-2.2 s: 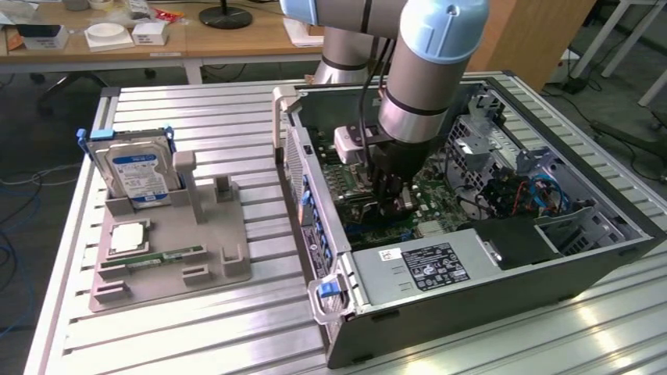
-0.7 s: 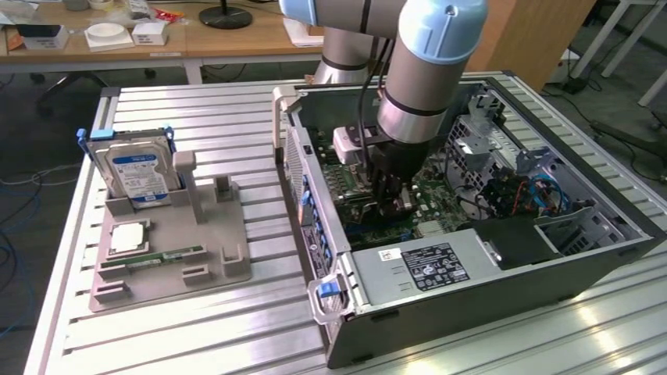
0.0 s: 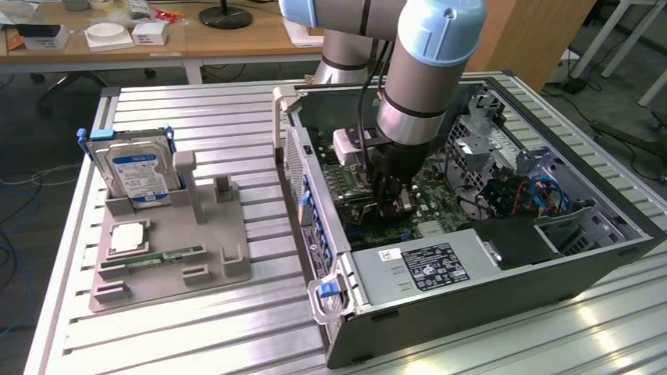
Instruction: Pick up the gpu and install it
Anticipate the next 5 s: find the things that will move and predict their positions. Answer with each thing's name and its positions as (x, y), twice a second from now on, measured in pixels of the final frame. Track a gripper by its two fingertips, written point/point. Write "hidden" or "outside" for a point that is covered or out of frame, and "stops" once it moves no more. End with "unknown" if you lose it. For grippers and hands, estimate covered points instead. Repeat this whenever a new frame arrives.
gripper: (374, 212)/(377, 220) (374, 212)/(377, 220) (374, 212)/(377, 220) (373, 212)/(377, 220) (374, 208)/(379, 219) (375, 203)/(380, 214) (377, 198)/(382, 209) stops

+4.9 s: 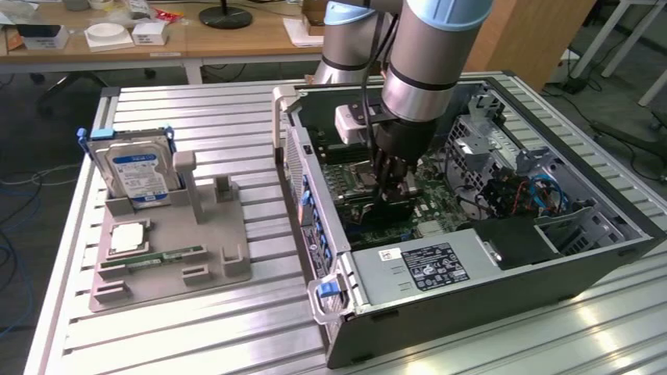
gripper: (378, 197)/(382, 207) (380, 202)/(380, 202) (380, 202)/(380, 202) (380, 202)/(380, 202) (380, 202)/(380, 202) (388, 201)/(388, 201) stops

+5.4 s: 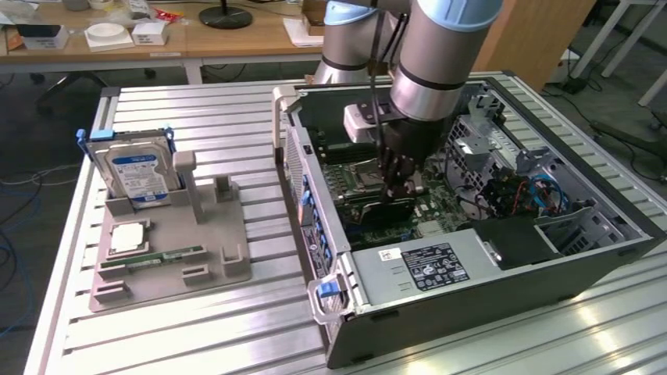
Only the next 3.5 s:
gripper: (387, 201)/(387, 201) (374, 203)/(374, 203) (366, 205)/(366, 205) (360, 205)/(360, 205) (355, 206)/(355, 206) (350, 206)/(350, 206) stops

